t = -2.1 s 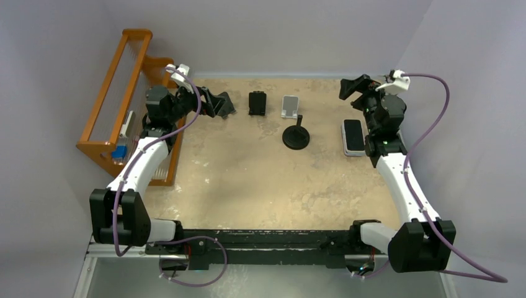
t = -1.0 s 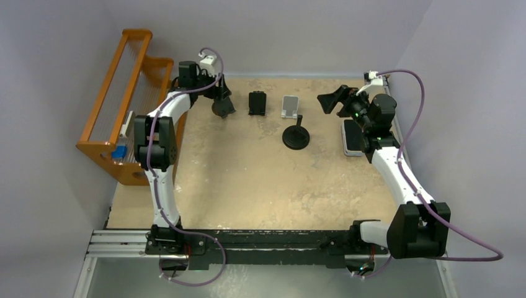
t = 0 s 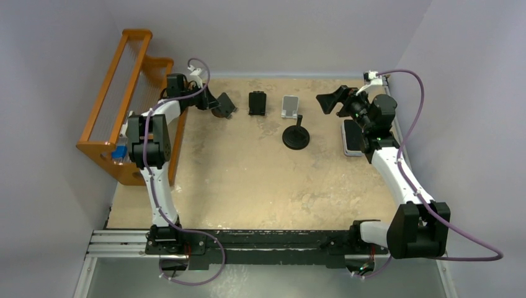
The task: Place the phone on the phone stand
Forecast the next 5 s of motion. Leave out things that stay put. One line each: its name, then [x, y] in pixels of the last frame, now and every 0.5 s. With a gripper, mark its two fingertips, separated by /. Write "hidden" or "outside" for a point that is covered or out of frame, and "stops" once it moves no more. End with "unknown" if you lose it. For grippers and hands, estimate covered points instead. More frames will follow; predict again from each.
dark phone stand with round brown base: [224, 106] [221, 118] [217, 124] stops
robot's left gripper: [221, 104]/[221, 104] [217, 116]/[218, 116] [213, 120]/[213, 120] [207, 120]/[215, 121] [210, 117]/[216, 118] [211, 120]/[216, 121] [209, 114]/[215, 115] [219, 109]/[225, 111] [223, 109]/[229, 111] stops
robot's right gripper: [318, 96]/[337, 95] [330, 100]/[350, 105] [339, 119]/[360, 128] [348, 121]/[371, 128] [343, 125]/[365, 131] [344, 127]/[366, 133] [353, 119]/[361, 121] [350, 123]/[371, 130] [348, 124]/[369, 132] [347, 128]/[365, 134] [348, 129]/[366, 135]

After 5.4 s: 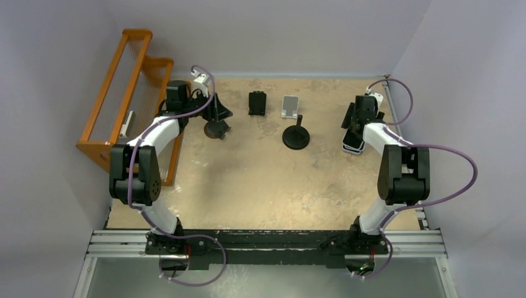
robot's left gripper: [226, 110]/[232, 113] [227, 111]/[233, 114] [227, 111]/[234, 114] [228, 112]/[234, 115] [229, 113]/[235, 116] [232, 114]/[239, 118] [234, 117]/[240, 120] [236, 119]/[242, 122] stops

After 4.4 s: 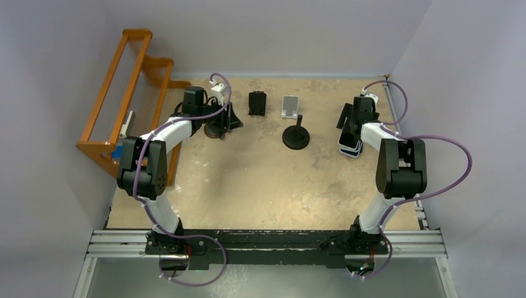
phone in white case: [352, 132] [351, 132] [350, 131] [342, 125] [328, 108] [309, 103] [289, 110] [269, 116] [257, 118] [254, 116] [250, 123]
robot's left gripper: [236, 121]/[243, 124] [237, 122]/[243, 125] [237, 122]/[244, 125] [246, 121]/[252, 125] [253, 119]/[259, 123] [255, 100]/[261, 105] [254, 97]/[259, 100] [252, 98]/[257, 101] [250, 100]/[254, 102] [250, 99]/[251, 100] [248, 104]/[249, 104]
robot's right gripper: [343, 125]/[362, 131] [343, 125]/[361, 130] [343, 124]/[360, 129] [333, 116]/[351, 120] [319, 100]/[338, 102] [286, 100]/[306, 98] [259, 108]/[279, 103] [254, 110]/[275, 105] [247, 111]/[267, 105] [244, 111]/[264, 105] [243, 110]/[268, 102]

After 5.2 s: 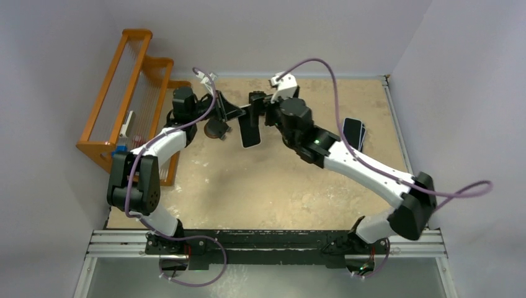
phone in white case: [249, 126] [222, 120] [214, 118] stops
robot's left gripper: [244, 111]/[245, 111] [215, 111]/[217, 111] [198, 107]/[200, 107] [202, 108]/[203, 108] [205, 111]/[207, 112] [206, 110]/[208, 110] [206, 110]/[208, 110] [207, 109]/[209, 109] [209, 123]/[213, 123] stops
robot's right gripper: [250, 105]/[277, 98] [263, 107]/[290, 101] [260, 110]/[287, 103] [257, 113]/[283, 105] [259, 110]/[285, 103] [260, 111]/[285, 104] [261, 114]/[287, 106] [265, 114]/[290, 107] stops

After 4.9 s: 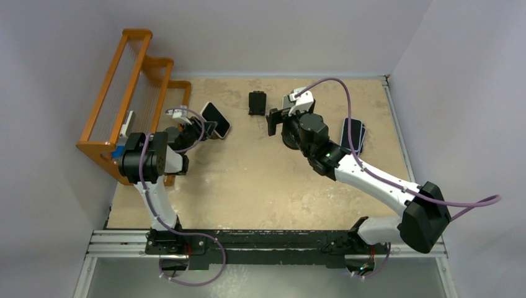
dark phone stand with round brown base: [216, 126] [215, 118] [215, 111] [214, 95] [213, 89] stops
phone in white case: [215, 119] [215, 111] [215, 104] [216, 87] [216, 80] [215, 80] stops
robot's left gripper: [212, 122]/[216, 122] [215, 122]/[216, 122] [214, 107]/[216, 107] [216, 90]/[217, 89] [215, 83]/[217, 83] [214, 84]/[216, 83] [203, 87]/[212, 86] [198, 96]/[208, 94] [204, 107]/[213, 106] [208, 109]/[216, 108] [208, 110]/[217, 109]
robot's right gripper: [267, 115]/[292, 108] [267, 115]/[292, 108] [268, 113]/[293, 107] [268, 117]/[292, 110] [267, 117]/[290, 110] [268, 114]/[292, 107] [291, 101]/[314, 99] [337, 100]/[359, 107] [343, 116]/[365, 123] [342, 124]/[362, 130] [346, 125]/[363, 130]

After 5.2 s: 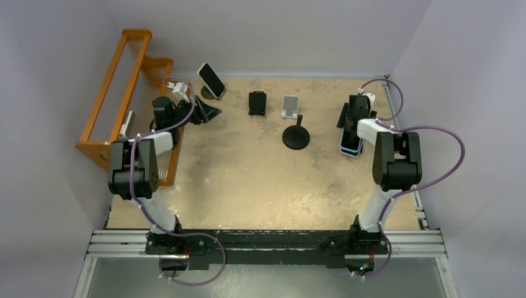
phone in light blue case: [352, 135] [336, 138] [326, 145] [323, 155] [311, 165] [303, 171] [273, 159] [265, 148] [265, 148] [263, 149] [263, 154]
robot's left gripper: [212, 111]/[221, 110] [252, 141]/[259, 144] [265, 154]/[272, 158] [278, 162]/[285, 167] [293, 165]/[300, 173] [306, 169]/[307, 170] [278, 160]/[279, 161] [268, 146]/[269, 146] [269, 147]/[269, 147] [267, 147]/[267, 149] [264, 137]/[263, 139]
robot's right gripper: [346, 125]/[363, 130] [338, 123]/[356, 128] [321, 132]/[338, 136] [316, 144]/[333, 149] [304, 155]/[321, 158] [296, 161]/[313, 164] [295, 153]/[312, 148] [279, 165]/[288, 155] [266, 173]/[272, 162] [264, 166]/[264, 166] [265, 169]/[266, 168]

